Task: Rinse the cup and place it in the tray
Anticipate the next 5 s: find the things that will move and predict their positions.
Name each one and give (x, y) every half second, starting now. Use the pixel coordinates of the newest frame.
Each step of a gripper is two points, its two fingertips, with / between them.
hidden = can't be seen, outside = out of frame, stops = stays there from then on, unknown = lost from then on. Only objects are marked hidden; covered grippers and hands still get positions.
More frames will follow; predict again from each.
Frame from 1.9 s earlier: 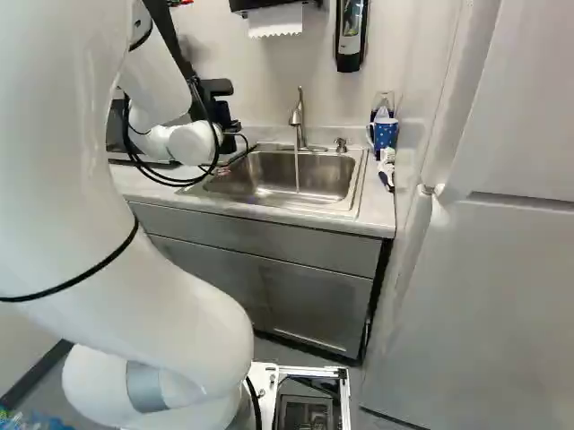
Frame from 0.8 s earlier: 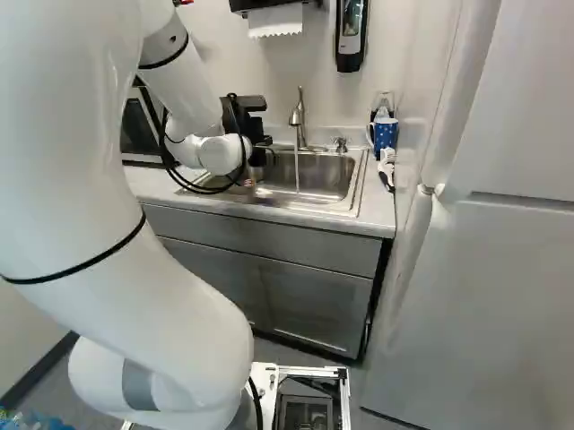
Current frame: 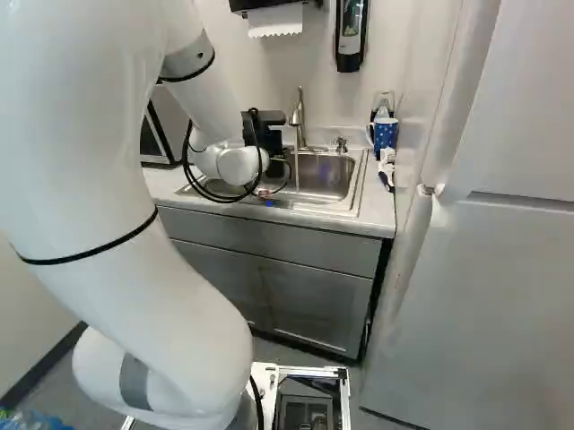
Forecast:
dark blue cup: (274, 157) (281, 157) (288, 158) (295, 159) stops
black robot gripper: (264, 150)/(286, 150) (271, 151)/(293, 151) (277, 152)/(300, 152) (284, 152)/(307, 153) stops

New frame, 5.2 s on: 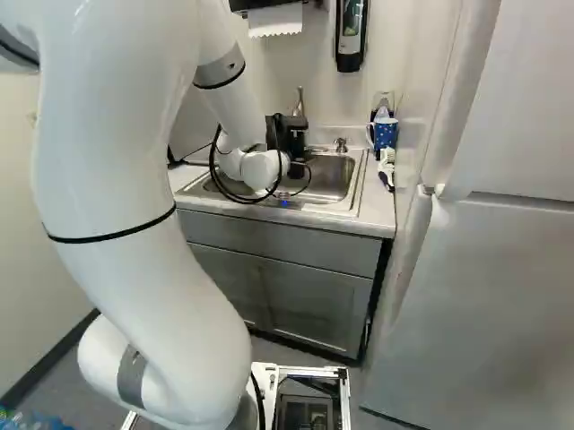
dark blue cup: (295, 159) (295, 159) (295, 159) (292, 159) (281, 159) (268, 159) (259, 154) (254, 147) (246, 142) (238, 139) (238, 139)
black robot gripper: (284, 152)/(307, 153) (284, 152)/(307, 153) (284, 152)/(307, 153) (281, 152)/(304, 153) (270, 153)/(292, 153) (257, 153)/(279, 153) (248, 148)/(271, 148) (243, 141)/(265, 141) (235, 135)/(257, 135) (228, 131)/(250, 132) (229, 130)/(250, 135)

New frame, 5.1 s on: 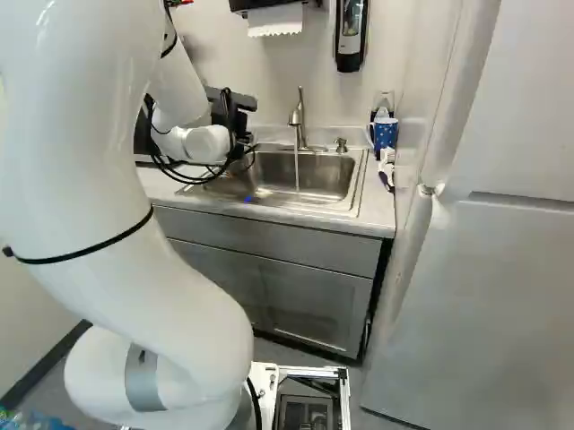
black robot gripper: (230, 130)/(250, 135) (232, 127)/(249, 140) (235, 126)/(248, 142) (239, 127)/(248, 145) (243, 127)/(248, 147) (246, 129)/(247, 149) (249, 130)/(246, 151) (251, 133)/(245, 152) (252, 134)/(243, 153) (252, 133)/(244, 152) (249, 130)/(246, 150)

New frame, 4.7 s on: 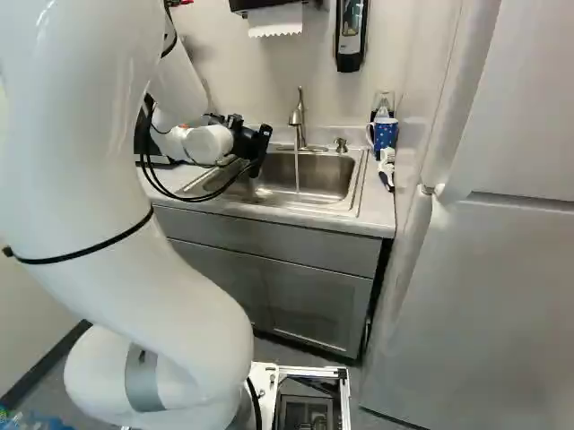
dark blue cup: (244, 141) (243, 139) (242, 138) (241, 138) (240, 138) (239, 138) (238, 138) (238, 139) (237, 139) (235, 138) (229, 135)
black robot gripper: (251, 132)/(245, 151) (248, 129)/(247, 150) (244, 128)/(248, 148) (241, 127)/(248, 146) (238, 127)/(248, 144) (234, 126)/(248, 142) (231, 128)/(250, 138) (229, 131)/(250, 134) (226, 133)/(248, 131) (224, 132)/(247, 130) (219, 129)/(241, 127)

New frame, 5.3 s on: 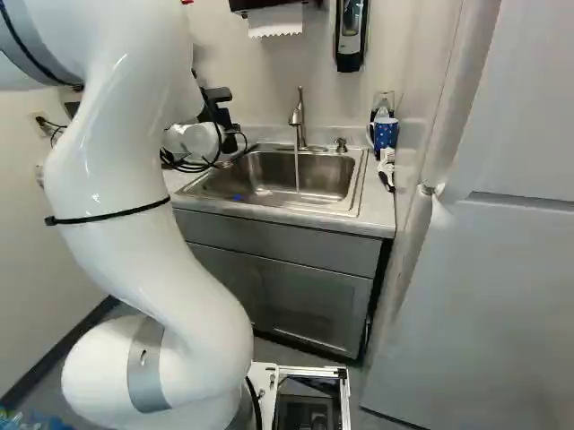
black robot gripper: (214, 128)/(236, 126) (209, 128)/(231, 126) (208, 134)/(230, 132) (207, 136)/(231, 134) (203, 132)/(233, 131) (200, 128)/(235, 126) (196, 123)/(237, 121) (196, 115)/(236, 113) (197, 108)/(237, 106) (204, 98)/(245, 96) (214, 88)/(254, 87)

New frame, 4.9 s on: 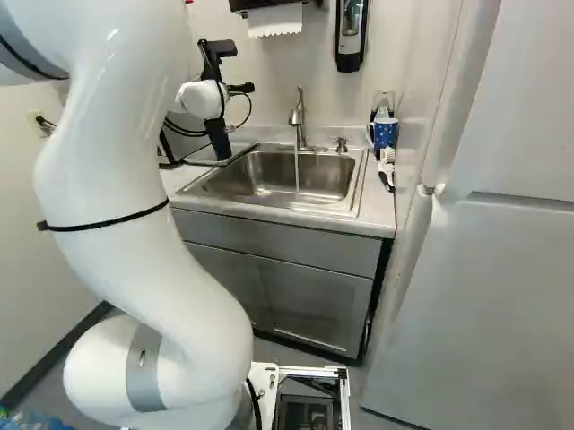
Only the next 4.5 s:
black robot gripper: (212, 90)/(252, 88) (223, 82)/(264, 82) (236, 77)/(276, 77) (250, 76)/(289, 76) (259, 76)/(297, 76) (261, 77)/(298, 78) (263, 78)/(300, 79) (264, 80)/(300, 81) stops

